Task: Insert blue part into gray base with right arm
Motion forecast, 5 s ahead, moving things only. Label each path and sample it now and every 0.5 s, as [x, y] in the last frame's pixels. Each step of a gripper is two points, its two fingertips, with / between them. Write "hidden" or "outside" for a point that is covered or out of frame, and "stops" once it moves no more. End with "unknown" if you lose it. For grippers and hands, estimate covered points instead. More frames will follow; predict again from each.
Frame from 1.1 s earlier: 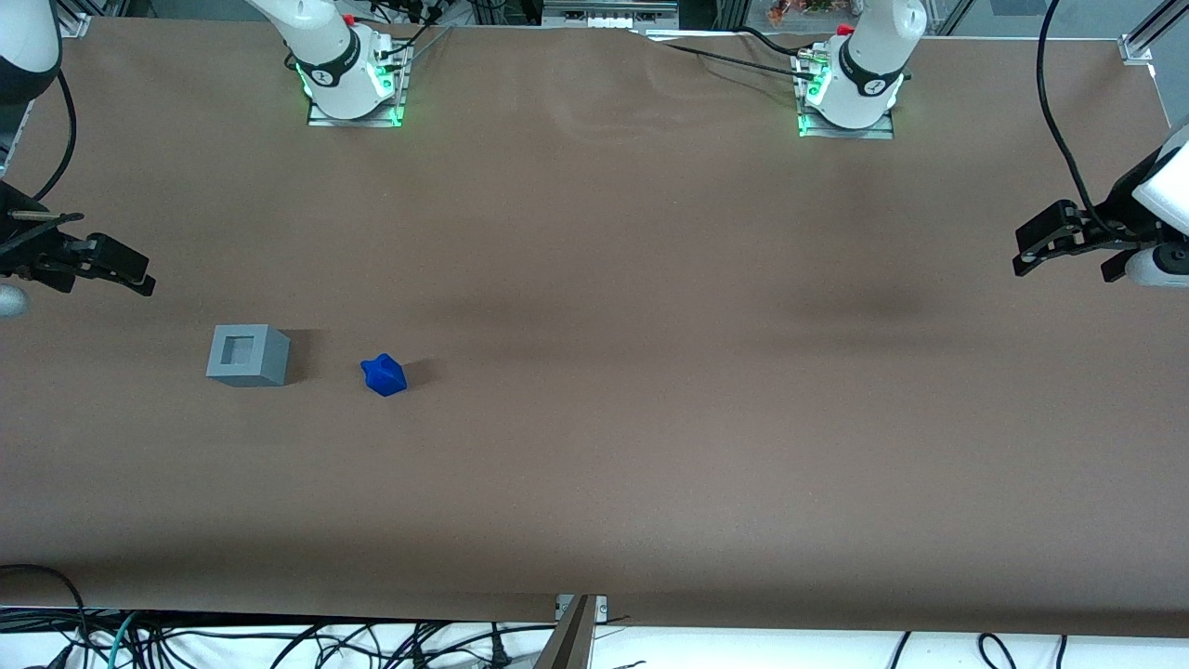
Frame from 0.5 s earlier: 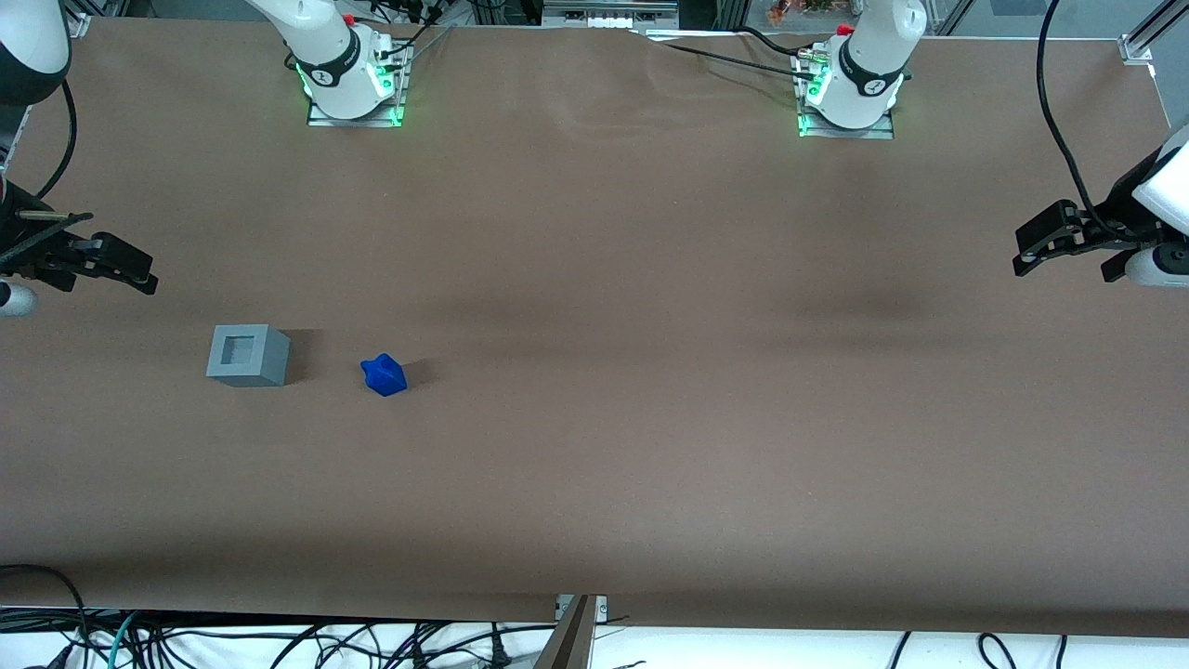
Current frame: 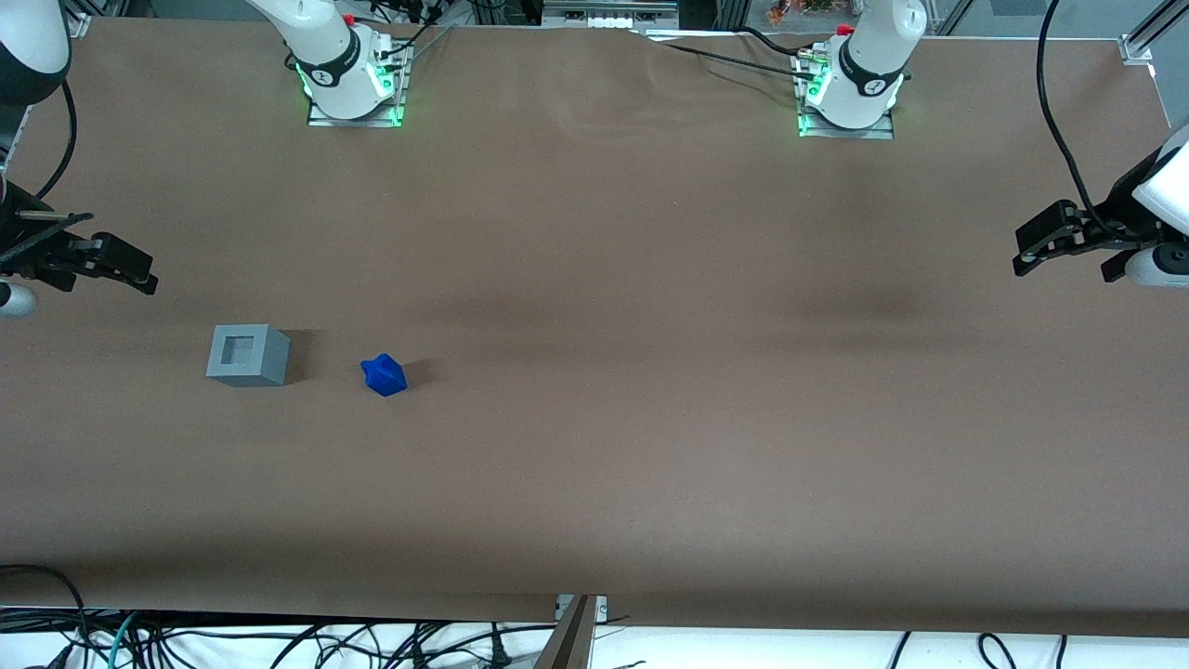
gripper: [76, 286]/[150, 288] [76, 286]/[150, 288] [77, 286]/[151, 288] [127, 301]/[199, 300] [227, 337]/[293, 328] [291, 369]/[351, 357] [324, 380]/[380, 367] [336, 385]/[389, 372] [345, 385]/[396, 372] [349, 386]/[400, 373] [363, 384]/[392, 377]

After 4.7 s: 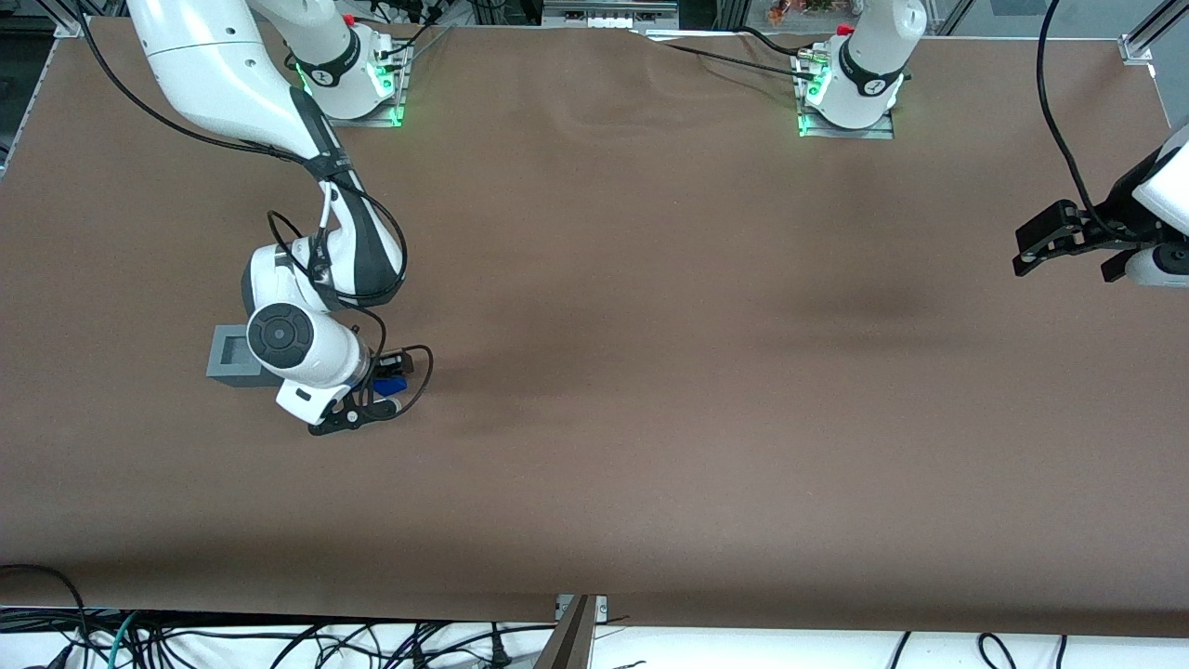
blue part: [385, 375] [343, 374] [301, 372] [215, 349] [208, 341] [221, 344] stops
gripper: [352, 386]/[400, 374] [364, 385]/[391, 378] [275, 377]/[307, 374] [174, 354]/[207, 354] [181, 344]/[213, 345] [191, 349]/[222, 350] [197, 351]/[228, 352] [198, 351]/[229, 352] [203, 352]/[233, 353] [205, 353]/[235, 354] [164, 366]/[225, 365]

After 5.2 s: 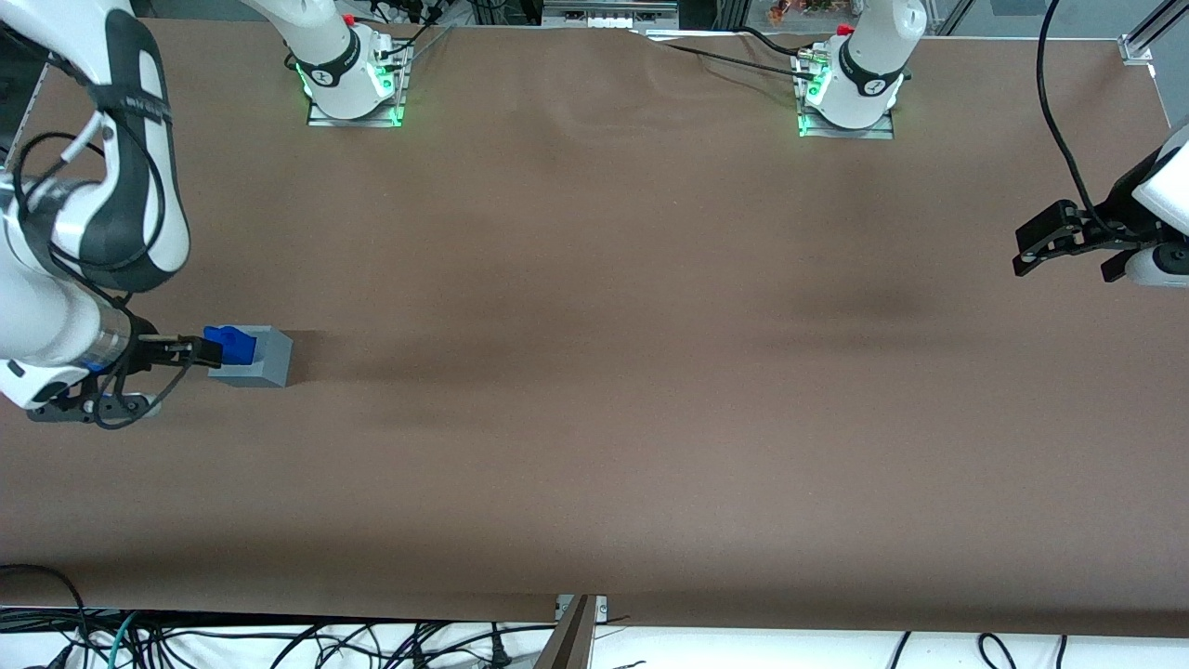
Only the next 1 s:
gripper: [152, 364]/[215, 362] [112, 329]/[188, 321] [85, 334]/[166, 323]

